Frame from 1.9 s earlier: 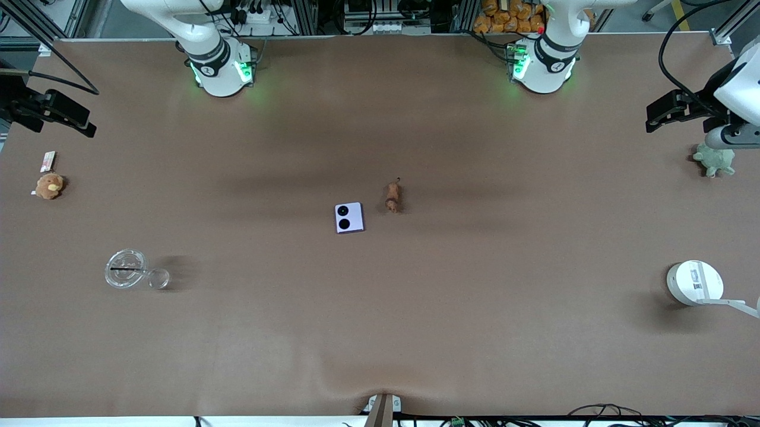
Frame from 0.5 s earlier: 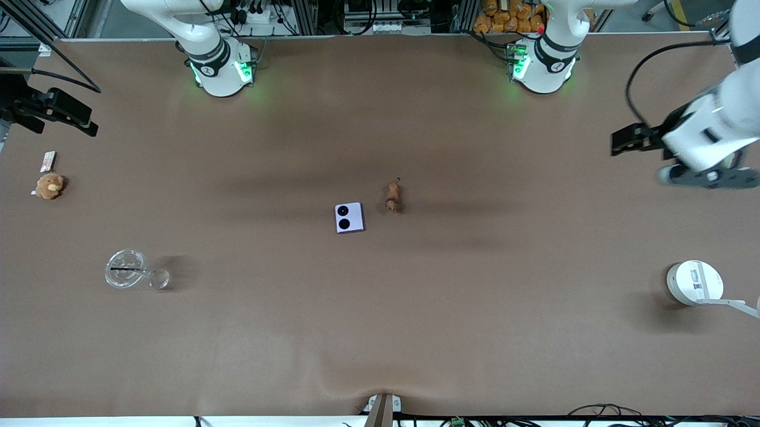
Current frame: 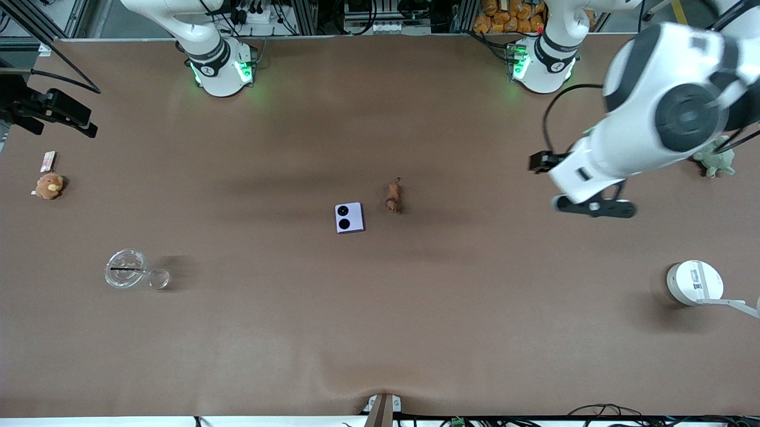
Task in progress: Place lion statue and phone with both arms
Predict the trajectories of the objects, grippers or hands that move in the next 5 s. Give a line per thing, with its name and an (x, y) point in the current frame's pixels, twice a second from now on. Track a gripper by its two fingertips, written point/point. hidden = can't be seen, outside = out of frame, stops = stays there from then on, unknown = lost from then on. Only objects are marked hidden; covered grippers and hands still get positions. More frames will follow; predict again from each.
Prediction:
robot's left gripper: (538, 171)/(582, 175) (463, 177)/(504, 179) (392, 179)/(428, 179) (376, 191)/(407, 190) (377, 201)/(408, 200) (381, 201)/(411, 201) (386, 200)/(404, 200) (393, 208)/(404, 208) (434, 232)/(448, 228) (547, 273)/(558, 265) (593, 275)/(607, 271)
robot's right gripper: (44, 130)/(94, 133) (44, 131)/(94, 133) (46, 132)/(95, 135) (48, 136)/(97, 139) (66, 157)/(113, 160) (67, 161)/(114, 164) (78, 170)/(124, 173) (90, 172)/(135, 174) (132, 172)/(177, 169) (200, 192)/(242, 190) (290, 208)/(328, 209)

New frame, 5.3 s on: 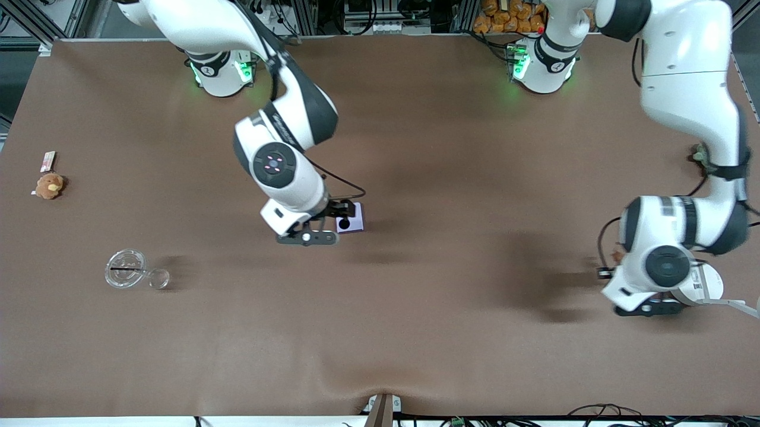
brown lion statue: (620, 260) (642, 270) (647, 277) (641, 282) stops
lavender flip phone: (349, 217) (349, 217) (349, 217) (349, 217) hidden hidden hidden hidden (332, 222) (291, 239) (234, 260)
robot's left gripper: (615, 274)/(630, 273) (655, 282)/(670, 284) (640, 290)/(654, 291) (636, 290)/(650, 291) (625, 290)/(662, 295) (643, 284)/(685, 288) (642, 251)/(688, 252) (637, 219)/(682, 220) (632, 179)/(680, 179) (642, 144)/(693, 145) (632, 128)/(685, 128)
robot's right gripper: (309, 216)/(345, 216) (334, 226)/(366, 221) (329, 222)/(359, 216) (339, 219)/(368, 212) (339, 220)/(368, 212) (338, 220)/(366, 213) (335, 222)/(364, 215) (336, 221)/(364, 214) (335, 220)/(359, 214) (280, 240)/(308, 239) (210, 260)/(236, 262)

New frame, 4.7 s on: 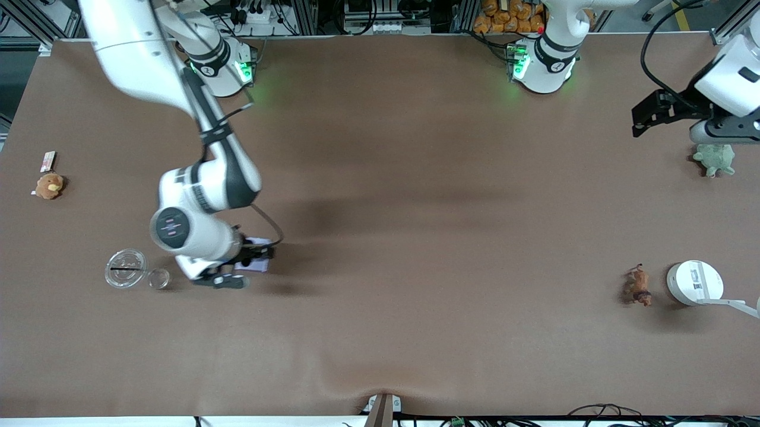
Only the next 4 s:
lavender flip phone: (254, 255) (216, 264) (214, 266) stops
robot's right gripper: (240, 253)/(267, 256) (204, 264)/(230, 266) (197, 267)/(222, 269) (195, 269)/(225, 270) (174, 271)/(209, 270) (125, 263)/(168, 261) (68, 204)/(119, 200) (35, 144)/(86, 142) (63, 130)/(113, 127)

